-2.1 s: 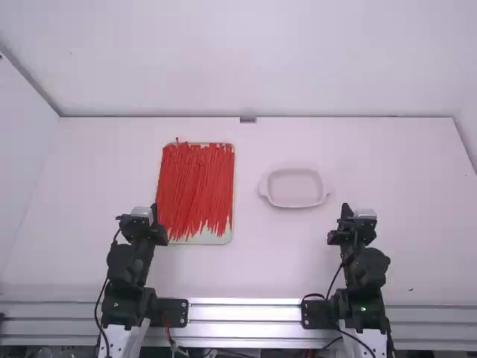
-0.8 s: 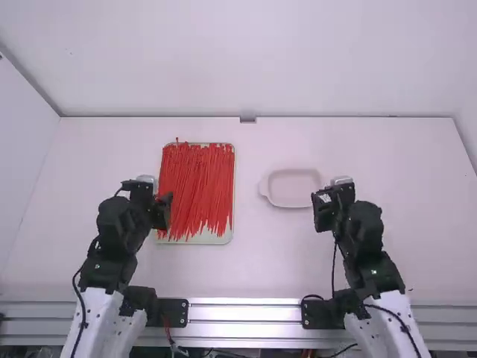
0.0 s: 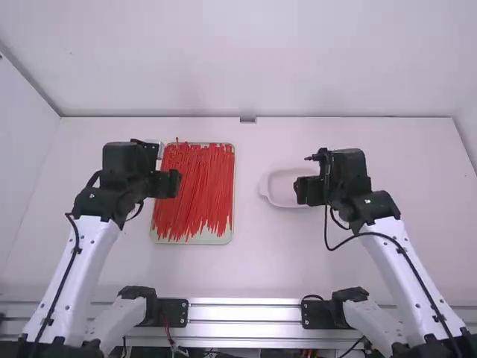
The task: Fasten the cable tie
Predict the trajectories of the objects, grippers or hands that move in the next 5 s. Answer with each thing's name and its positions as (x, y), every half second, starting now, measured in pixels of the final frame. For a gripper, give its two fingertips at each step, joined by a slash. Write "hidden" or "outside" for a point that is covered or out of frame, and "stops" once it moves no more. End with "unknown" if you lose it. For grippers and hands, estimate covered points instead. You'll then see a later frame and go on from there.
robot's left gripper: (153, 174)/(182, 177) (159, 165)/(190, 167) (163, 149)/(193, 150) (171, 137)/(199, 136) (179, 137)/(202, 136) (191, 146)/(204, 145) (192, 147)/(203, 147) (193, 153)/(201, 152) (194, 156)/(200, 155) stops
robot's right gripper: (294, 185)/(322, 182) (280, 180)/(311, 174) (267, 169)/(298, 161) (275, 174)/(306, 167) (276, 176)/(307, 170) (278, 175)/(309, 169) (276, 174)/(306, 169) (274, 170)/(304, 165) stops

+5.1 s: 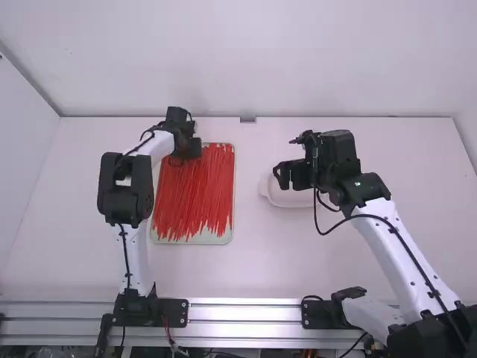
red cable tie: (186, 188) (186, 170) (186, 151) (188, 169) (191, 186) (201, 180) (212, 172) (230, 163) (244, 165) (244, 161) (244, 159)
robot's left gripper: (196, 153)/(197, 153) (189, 120)/(191, 120) (188, 100)/(190, 100) (180, 129)/(181, 129) (191, 136)/(192, 136) (203, 143)/(204, 143) (212, 121)/(213, 122) (227, 109)/(228, 109) (239, 108)/(239, 108) (236, 107)/(236, 107) (235, 106)/(236, 106)
robot's right gripper: (274, 170)/(303, 164) (274, 170)/(303, 164) (274, 170)/(303, 164) (269, 167)/(297, 160) (254, 165)/(276, 152) (242, 171)/(260, 154) (241, 166)/(259, 147) (238, 149)/(258, 131) (228, 150)/(250, 134) (230, 149)/(239, 143) (237, 143)/(237, 143)

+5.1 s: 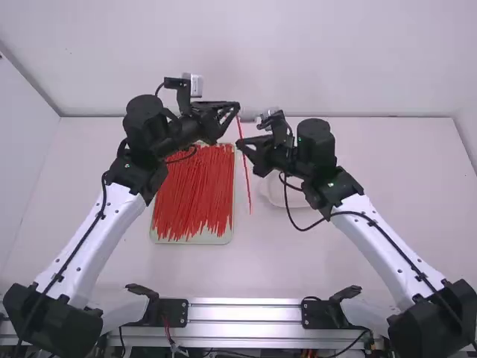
red cable tie: (244, 159) (268, 145) (279, 136) (269, 136) (262, 140) (259, 138) (248, 137) (242, 145) (236, 153) (235, 157) (238, 158)
robot's left gripper: (232, 104)/(239, 106) (215, 92)/(239, 105) (225, 73)/(232, 104) (264, 95)/(263, 126) (264, 101)/(264, 110) (264, 103)/(264, 103) (242, 94)/(242, 94) (225, 106)/(225, 106) (223, 110)/(223, 110) (234, 110)/(234, 110) (234, 112)/(234, 112)
robot's right gripper: (237, 143)/(237, 143) (260, 133)/(260, 133) (274, 126)/(274, 126) (260, 129)/(260, 129) (254, 131)/(254, 131) (254, 133)/(256, 126) (260, 149)/(268, 120) (252, 169)/(258, 131) (265, 179)/(265, 137) (254, 186)/(253, 157) (242, 188)/(242, 179)

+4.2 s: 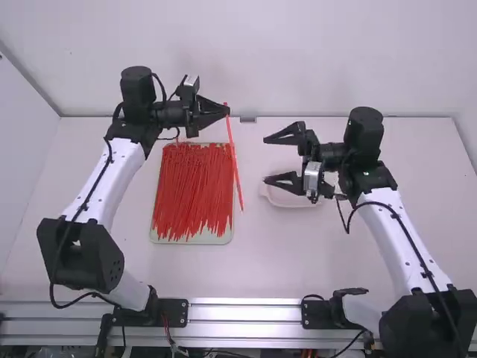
red cable tie: (234, 156) (236, 157) (239, 158) (241, 157) (240, 149) (240, 139) (241, 126) (239, 123) (237, 125) (235, 127) (233, 128)
robot's left gripper: (229, 110)/(229, 110) (234, 109)/(234, 109) (236, 116)/(236, 116) (236, 116)/(236, 116) (237, 112)/(237, 112) (238, 112)/(238, 112) (237, 109)/(237, 109) (235, 101)/(235, 101) (236, 108)/(236, 108) stops
robot's right gripper: (265, 181)/(264, 143) (247, 188)/(246, 169) (241, 187)/(241, 182) (241, 185)/(241, 185) (240, 176)/(240, 176) (239, 159)/(239, 159) (235, 140)/(235, 140) (240, 134)/(240, 134) (234, 135)/(234, 135) (233, 136)/(233, 136) (230, 137)/(230, 137)

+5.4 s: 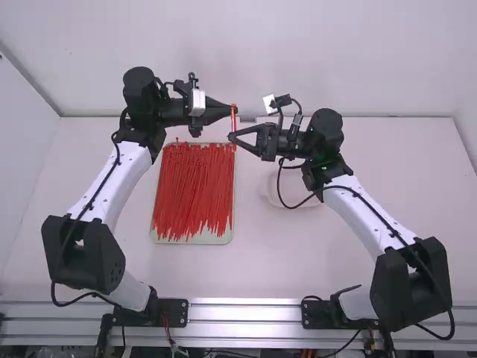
robot's left gripper: (236, 109)/(236, 109) (236, 111)/(236, 111) (234, 110)/(234, 110) (234, 110)/(234, 110) (234, 111)/(234, 111) (234, 111)/(234, 111) (234, 110)/(234, 110) (234, 109)/(234, 109) (234, 110)/(234, 110) (235, 116)/(235, 116) (241, 118)/(241, 118)

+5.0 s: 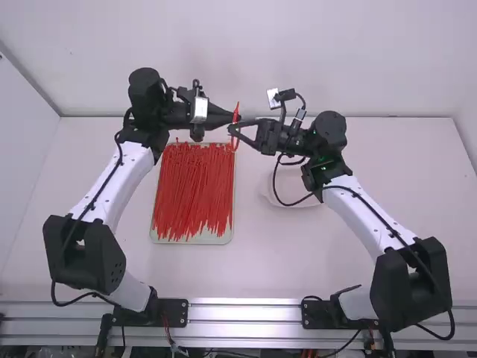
red cable tie: (235, 130) (238, 128) (238, 132) (244, 139) (247, 143) (247, 145) (247, 149) (249, 149) (252, 144) (252, 127) (247, 117)
robot's left gripper: (241, 118)/(241, 118) (243, 121)/(243, 121) (242, 125)/(242, 125) (246, 132)/(246, 132) (251, 137)/(251, 137) (251, 140)/(251, 140) (249, 163)/(249, 163) (247, 175)/(247, 175) (248, 174)/(248, 174) (249, 156)/(249, 156) (246, 145)/(246, 145)
robot's right gripper: (230, 128)/(230, 128) (236, 122)/(236, 122) (243, 123)/(243, 122) (248, 121)/(248, 120) (246, 121)/(246, 121) (246, 123)/(246, 123) (250, 122)/(250, 122) (254, 119)/(254, 119) (264, 107)/(264, 106) (268, 112)/(270, 112) (245, 128)/(246, 126)

